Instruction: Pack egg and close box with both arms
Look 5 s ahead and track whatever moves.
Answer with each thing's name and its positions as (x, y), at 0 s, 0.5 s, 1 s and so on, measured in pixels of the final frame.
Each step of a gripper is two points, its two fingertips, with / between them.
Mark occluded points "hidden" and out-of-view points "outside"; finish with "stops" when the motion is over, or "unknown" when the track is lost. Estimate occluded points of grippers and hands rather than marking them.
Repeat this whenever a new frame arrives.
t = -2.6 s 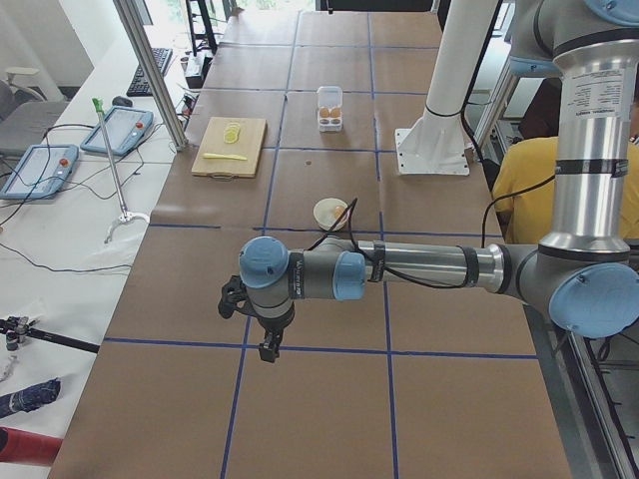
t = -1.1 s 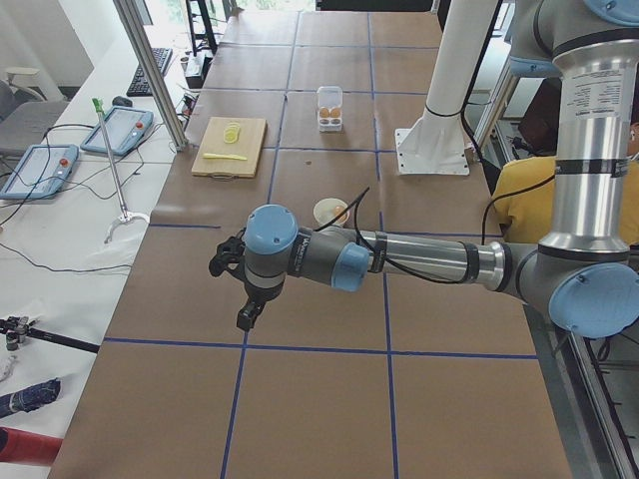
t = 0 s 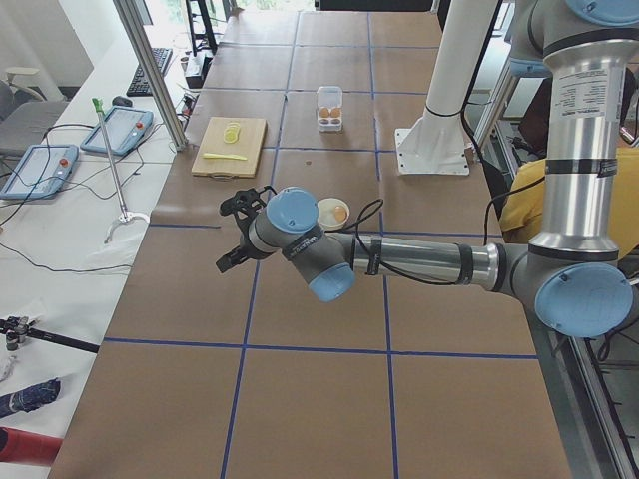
robot's left gripper: (226, 265)/(256, 248) (263, 225)/(290, 211) (298, 204)/(321, 193) (311, 208)/(330, 199) (318, 211)/(335, 203) (318, 212)/(334, 204) (319, 212)/(335, 204) (320, 214)/(336, 206) (321, 215)/(338, 207) (326, 215)/(342, 207) (327, 216)/(342, 208)

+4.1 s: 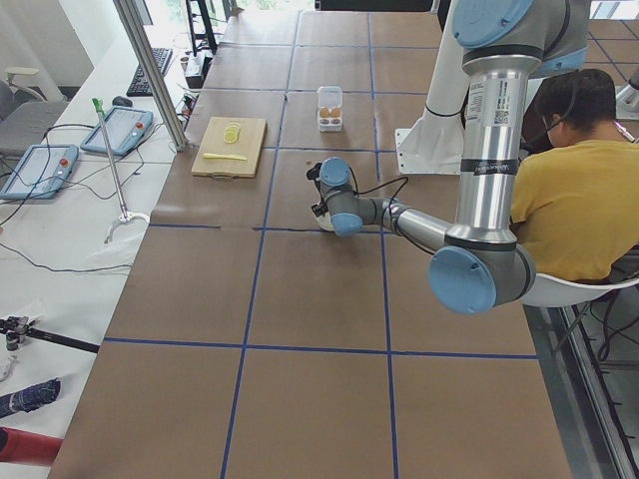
robot's left gripper: (322, 215)/(339, 207) (326, 215)/(342, 207) (327, 216)/(342, 209) (327, 219)/(342, 211) (328, 220)/(341, 213) (328, 214)/(339, 209) (313, 187)/(326, 183) (301, 144)/(314, 143) (311, 114)/(323, 114) (326, 104)/(337, 103) (327, 108)/(337, 106)

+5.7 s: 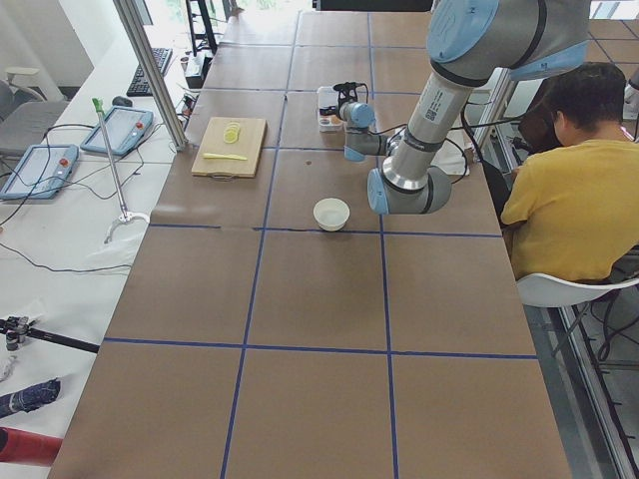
robot's left gripper: (323, 110)/(343, 107) (310, 106)/(331, 103) (283, 121)/(305, 115) (233, 167)/(258, 159) (186, 267)/(214, 250) (234, 362)/(254, 330) (276, 365)/(288, 329) (274, 360)/(286, 324) stops
robot's right gripper: (314, 10)/(310, 1) (314, 10)/(311, 1) (314, 10)/(311, 1) (315, 10)/(312, 2) (315, 11)/(312, 2) (314, 11)/(311, 3) (312, 24)/(309, 15) (315, 58)/(315, 53) (322, 90)/(322, 90) (327, 110)/(327, 110) (316, 96)/(316, 96)

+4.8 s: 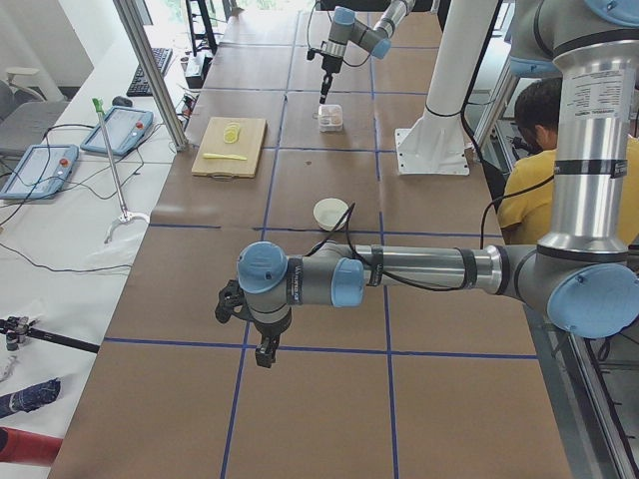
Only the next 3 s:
robot's right gripper: (321, 105)/(321, 105) (310, 75)/(310, 75) (310, 32)/(310, 31) (322, 17)/(321, 11) (326, 15)/(325, 6) stops

